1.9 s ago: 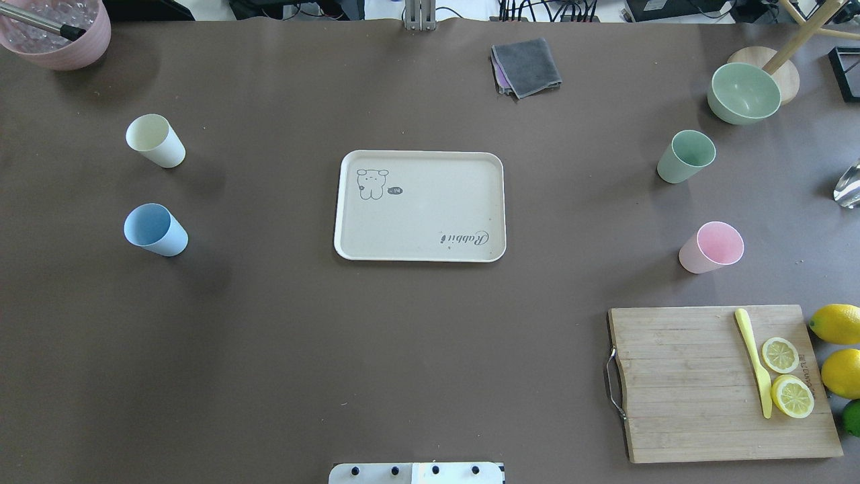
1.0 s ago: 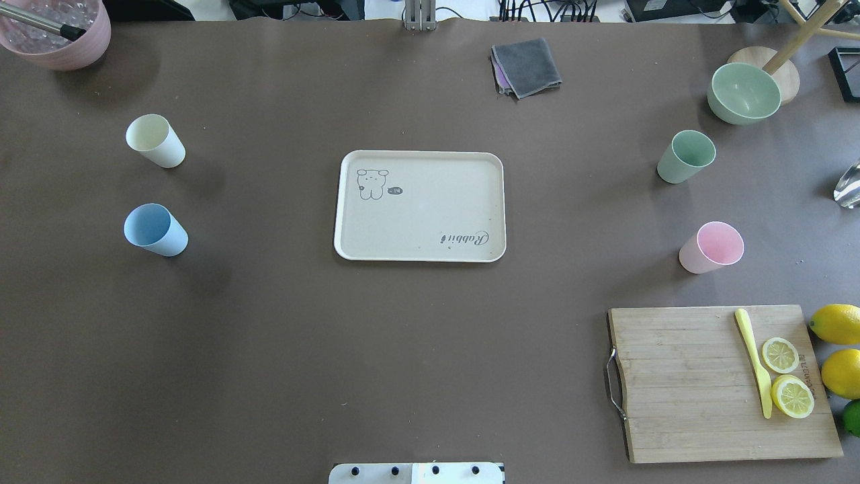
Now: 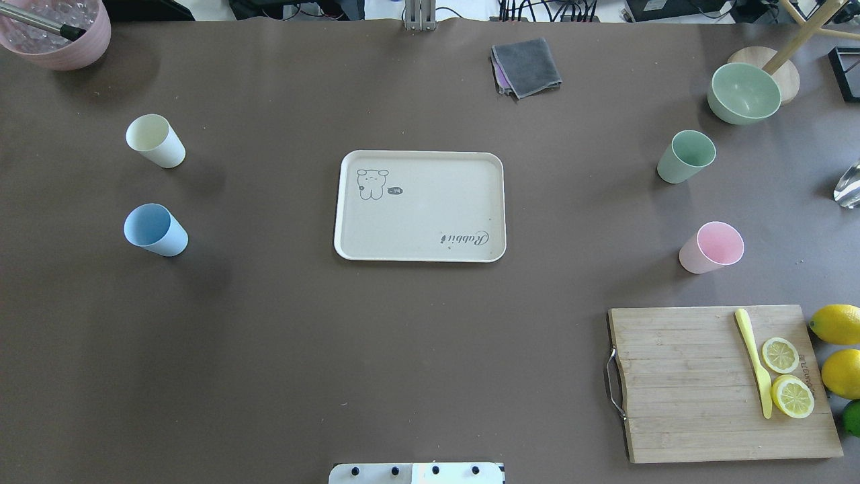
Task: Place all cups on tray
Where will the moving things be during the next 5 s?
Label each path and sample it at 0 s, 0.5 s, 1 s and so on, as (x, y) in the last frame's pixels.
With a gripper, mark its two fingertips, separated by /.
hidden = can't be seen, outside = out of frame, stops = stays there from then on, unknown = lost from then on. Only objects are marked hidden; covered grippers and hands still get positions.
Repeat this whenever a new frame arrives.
cream cup: (156, 141) (156, 141) (156, 141) (156, 141) (156, 141) (156, 141) (157, 140) (177, 135) (286, 134) (356, 154) (363, 160)
robot's left gripper: outside outside outside (25, 92)/(68, 103) (91, 107)/(132, 117) (110, 121)/(143, 130) (119, 128)/(146, 136) (157, 117)/(158, 117) (268, 129)/(269, 129) (338, 150)/(339, 150) (344, 152)/(350, 153)
robot's right gripper: outside outside outside (811, 154)/outside (791, 159)/(846, 162) stops

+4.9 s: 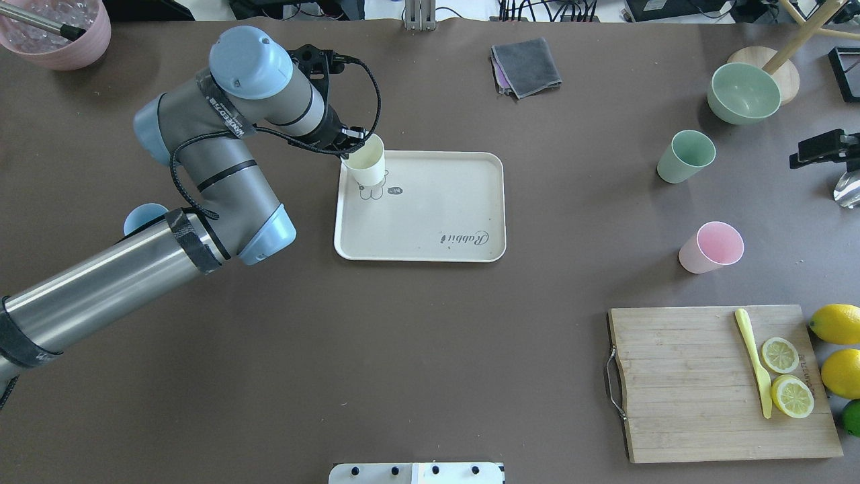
pink cup: (712, 247) (712, 247) (712, 247) (712, 247) (712, 247) (684, 231) (620, 209) (535, 209) (470, 221) stops
robot's left gripper: (344, 153)/(348, 153) (307, 129)/(341, 130) (208, 93)/(256, 101) (192, 89)/(240, 98) (191, 89)/(239, 98) (190, 89)/(238, 98) (137, 76)/(184, 87) (95, 79)/(142, 92) (91, 82)/(137, 95) (82, 91)/(129, 104) (48, 157)/(96, 168)
robot's right gripper: (794, 163)/(848, 167) (783, 173)/(837, 178) (756, 202)/(809, 206) (729, 234)/(780, 234) (718, 246)/(754, 246) (712, 239)/(715, 240) (640, 210)/(642, 211) (541, 217)/(544, 218) (489, 222)/(492, 223) (470, 199)/(505, 212) (532, 138)/(586, 153)

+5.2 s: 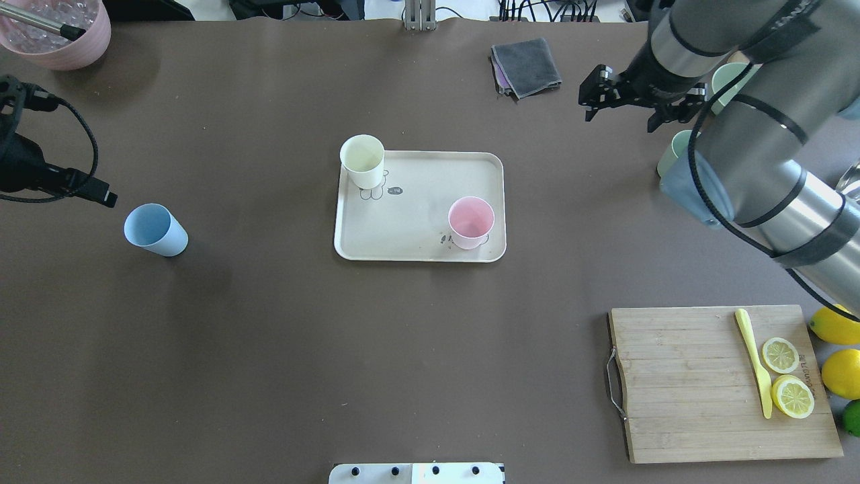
blue cup: (156, 230) (156, 230) (158, 229) (173, 221) (223, 212) (279, 208) (322, 216) (365, 224) stops
robot's left gripper: (65, 189)/(112, 199) (101, 227)/(146, 235) (120, 229)/(149, 235) (156, 222)/(158, 223) (212, 199)/(213, 200) (312, 225)/(314, 226) (351, 227)/(353, 227) (344, 220)/(363, 220) (262, 155)/(312, 158) (157, 120)/(209, 131) (146, 119)/(197, 132)
robot's right gripper: (585, 117)/(642, 128) (693, 104)/(751, 105) (706, 105)/(764, 106) (716, 113)/(774, 112) (737, 129)/(795, 127) (739, 133)/(794, 131) (737, 131)/(791, 128) (734, 130)/(788, 127) (719, 140)/(771, 137) (710, 151)/(754, 147) (692, 155)/(731, 153)

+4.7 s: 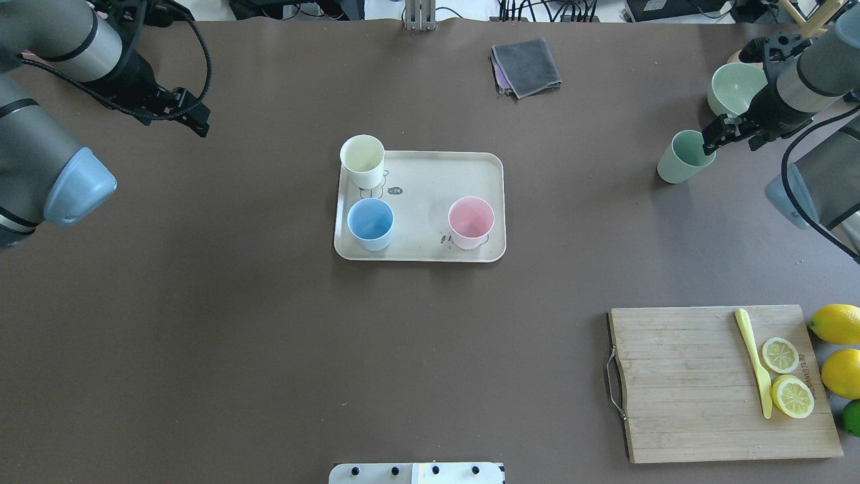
green cup: (687, 156) (680, 156) (671, 155) (623, 143) (490, 155) (466, 172) stops
robot's left gripper: (150, 119)/(201, 131) (144, 118)/(196, 131) (71, 84)/(122, 100) outside/(9, 70) outside outside outside outside outside outside outside
robot's right gripper: (705, 152)/(748, 148) (691, 158)/(724, 156) (687, 159)/(690, 159) (605, 148)/(607, 148) (507, 161)/(508, 162) (482, 168)/(490, 171) (473, 136)/(517, 153) (536, 97)/(587, 109) (682, 78)/(738, 78) (843, 120)/outside outside

